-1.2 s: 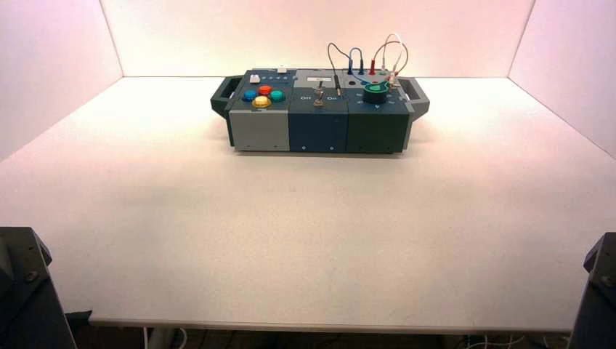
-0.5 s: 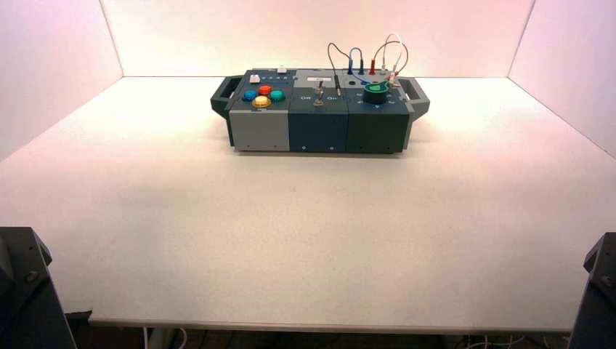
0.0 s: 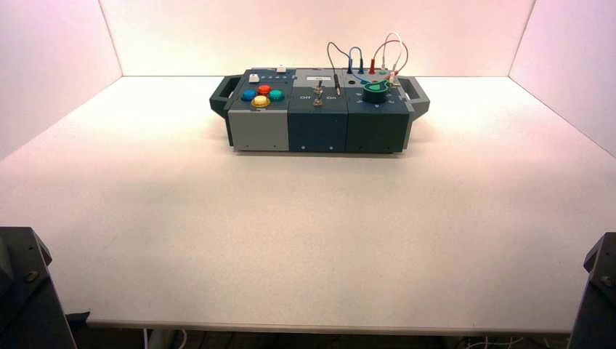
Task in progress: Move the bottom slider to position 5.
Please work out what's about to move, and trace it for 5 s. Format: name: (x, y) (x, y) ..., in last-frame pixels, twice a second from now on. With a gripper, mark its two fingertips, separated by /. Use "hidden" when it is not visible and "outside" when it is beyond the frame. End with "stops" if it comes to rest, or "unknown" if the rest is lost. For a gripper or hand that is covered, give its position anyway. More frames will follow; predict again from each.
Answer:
white slider knob: (254, 78) (254, 78) (254, 78) (254, 78) (254, 78) (254, 78) (254, 78) (254, 78) (256, 78) (258, 78) (267, 78)
robot's left gripper: outside outside outside (177, 7)/(177, 7) (205, 33)/(205, 33) (216, 50)/(216, 50) (237, 61)/(237, 61) (242, 71)/(242, 71) (246, 72)/(246, 72) (249, 74)/(249, 74) (257, 76)/(257, 76)

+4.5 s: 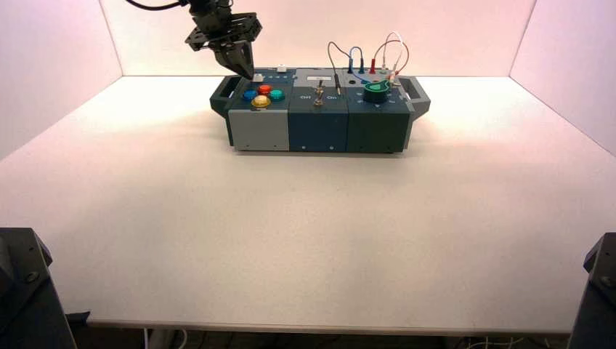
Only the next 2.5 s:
white slider knob: (258, 78) (267, 78) (274, 78) (282, 78) stops
robot's left gripper: (249, 74)/(249, 74) (257, 76)/(257, 76) (269, 75)/(269, 75) (276, 74)/(276, 74) (275, 74)/(275, 74) (259, 61)/(259, 61)

